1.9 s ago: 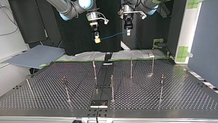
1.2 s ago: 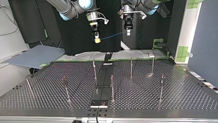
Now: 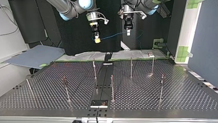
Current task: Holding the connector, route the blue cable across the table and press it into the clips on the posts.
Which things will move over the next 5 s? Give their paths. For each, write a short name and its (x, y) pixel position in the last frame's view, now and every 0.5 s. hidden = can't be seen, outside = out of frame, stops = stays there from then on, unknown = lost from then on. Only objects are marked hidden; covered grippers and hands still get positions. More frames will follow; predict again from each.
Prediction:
blue cable with connector: (125, 36) (124, 36) (125, 36) (125, 36) (124, 36) (124, 35) (124, 35) (124, 35) (125, 37) (128, 41) (133, 44)
robot's left gripper: (129, 35) (129, 35) (129, 35) (129, 35) (129, 35) (129, 35) (127, 36) (126, 36) (128, 37) (137, 41) (147, 46)
robot's right gripper: (98, 41) (98, 41) (98, 41) (98, 41) (98, 40) (99, 37) (99, 37) (99, 37) (102, 40) (106, 48) (111, 52)

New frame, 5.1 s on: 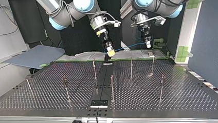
blue cable with connector: (134, 45) (139, 49) (143, 53) (146, 56) (149, 60) (152, 64) (155, 67) (158, 70) stops
robot's left gripper: (149, 47) (158, 53) (160, 59) (164, 63) (168, 68) (170, 74) (175, 76) (179, 80) (178, 82) (177, 88) (177, 89)
robot's right gripper: (112, 53) (116, 57) (121, 59) (124, 62) (126, 65) (127, 71) (133, 75) (137, 81) (136, 78) (134, 80) (130, 84)

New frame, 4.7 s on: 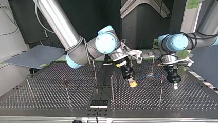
robot's left gripper: (177, 89) (177, 89) (177, 87) (179, 86) (171, 77) (168, 70) (163, 66) (158, 70) (154, 77) (151, 83) (150, 86)
robot's right gripper: (133, 82) (130, 84) (130, 83) (127, 86) (128, 86) (127, 85) stops

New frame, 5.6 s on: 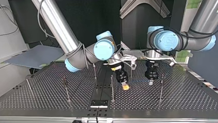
blue cable with connector: (154, 71) (152, 68) (150, 64) (149, 62) (149, 61) (149, 60) (148, 61) (147, 63) stops
robot's left gripper: (151, 85) (149, 76) (146, 67) (142, 56) (142, 58) (141, 60) (140, 61) (142, 68) (142, 71) (141, 69) (141, 65)
robot's right gripper: (126, 85) (124, 78) (123, 69) (122, 64) (120, 58) (119, 59) (118, 59) (115, 62) (113, 66) (112, 66) (109, 65)

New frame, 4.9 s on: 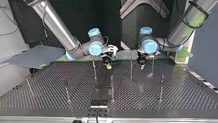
robot's left gripper: (141, 67) (139, 60) (131, 54) (126, 55) (122, 60) (119, 63) (118, 66) (118, 65) (120, 67) (120, 68) (122, 70)
robot's right gripper: (110, 65) (108, 64) (106, 64) (105, 64) (104, 65) (103, 63) (104, 63) (104, 63) (103, 63) (101, 68) (97, 72)

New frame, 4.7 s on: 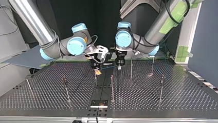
blue cable with connector: (143, 63) (142, 64) (141, 67) (140, 70) (139, 72) (136, 75) (135, 76) (134, 74) (133, 72) (132, 71) (131, 70)
robot's left gripper: (120, 69) (123, 70) (125, 75) (124, 79) (124, 84) (125, 89) (126, 93) (125, 88) (123, 80) (122, 72) (112, 70)
robot's right gripper: (99, 70) (95, 74) (93, 75) (94, 75) (91, 77) (85, 83) (82, 84) (80, 84) (79, 84) (78, 84) (76, 83)

